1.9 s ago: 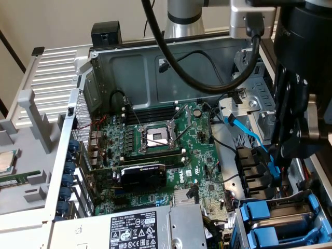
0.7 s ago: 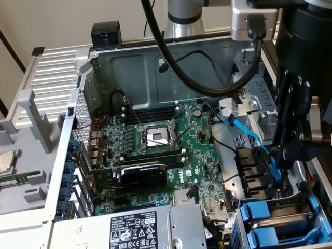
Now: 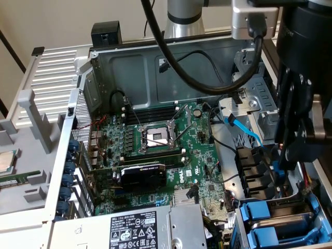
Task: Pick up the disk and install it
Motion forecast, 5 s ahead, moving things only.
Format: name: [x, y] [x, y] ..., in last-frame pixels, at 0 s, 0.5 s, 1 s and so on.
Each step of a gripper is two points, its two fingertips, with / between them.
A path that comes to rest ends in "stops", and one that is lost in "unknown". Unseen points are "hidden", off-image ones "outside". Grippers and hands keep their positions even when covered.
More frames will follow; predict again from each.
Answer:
black two-finger gripper: [276, 144]/[284, 169] [282, 136]/[288, 163] [288, 134]/[295, 163] [293, 143]/[302, 175] [295, 149]/[304, 184] [295, 150]/[304, 185] [293, 150]/[304, 186] [291, 151]/[303, 187] [288, 152]/[302, 188] [287, 154]/[302, 189] [287, 157]/[301, 192]

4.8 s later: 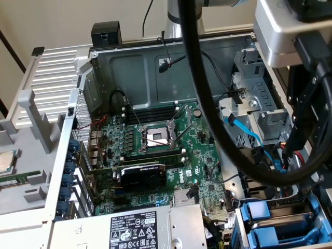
black two-finger gripper: [286, 156]/[301, 190] [287, 160]/[301, 195] [288, 164]/[302, 199] [288, 169]/[302, 203] [288, 173]/[303, 205] [288, 174]/[303, 206] [288, 176]/[304, 207] [289, 177]/[305, 208] [289, 178]/[305, 209] [290, 179]/[306, 210] [291, 181]/[306, 211]

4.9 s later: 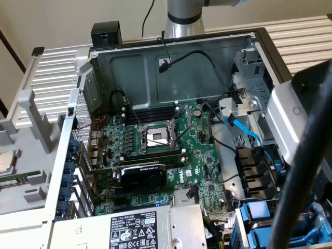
black two-finger gripper: [290, 180]/[306, 210] [292, 183]/[307, 213] [293, 185]/[308, 215] [294, 186]/[309, 216] [294, 186]/[310, 217] [294, 187]/[311, 217] [294, 187]/[311, 217] [294, 187]/[310, 216] [295, 186]/[311, 215] [295, 185]/[311, 214] [292, 181]/[306, 206]

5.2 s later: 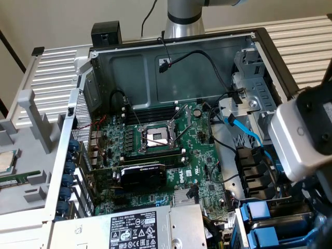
blue SATA cable connector: [280, 170] [279, 169] [276, 168] [272, 168] [267, 169] [261, 170] [264, 171] [267, 171] [270, 172] stops
black two-finger gripper: [290, 179]/[305, 203] [284, 173]/[297, 199] [277, 167]/[290, 195] [270, 162]/[282, 192] [264, 159]/[276, 191] [258, 157]/[270, 191] [261, 157]/[273, 192] [265, 158]/[276, 193] [269, 158]/[279, 194] [272, 158]/[283, 195] [272, 158]/[283, 195]

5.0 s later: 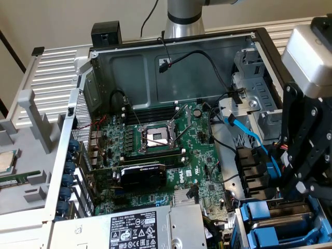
blue SATA cable connector: [272, 173] [272, 173] [273, 172] [275, 173] [276, 172] [276, 171] stops
black two-finger gripper: [272, 158]/[283, 195] [272, 158]/[283, 195] [273, 157]/[284, 194] [275, 157]/[286, 195] [275, 158]/[287, 196] [276, 158]/[288, 197] [277, 159]/[289, 197] [279, 160]/[290, 197] [280, 160]/[290, 198] stops

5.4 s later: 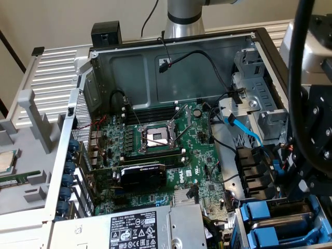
black two-finger gripper: [282, 161]/[288, 198] [280, 161]/[287, 198] [278, 161]/[286, 197] [277, 161]/[285, 197] [275, 161]/[284, 197] [274, 161]/[284, 197] [273, 161]/[284, 198] [273, 162]/[284, 199] [273, 162]/[283, 200] stops

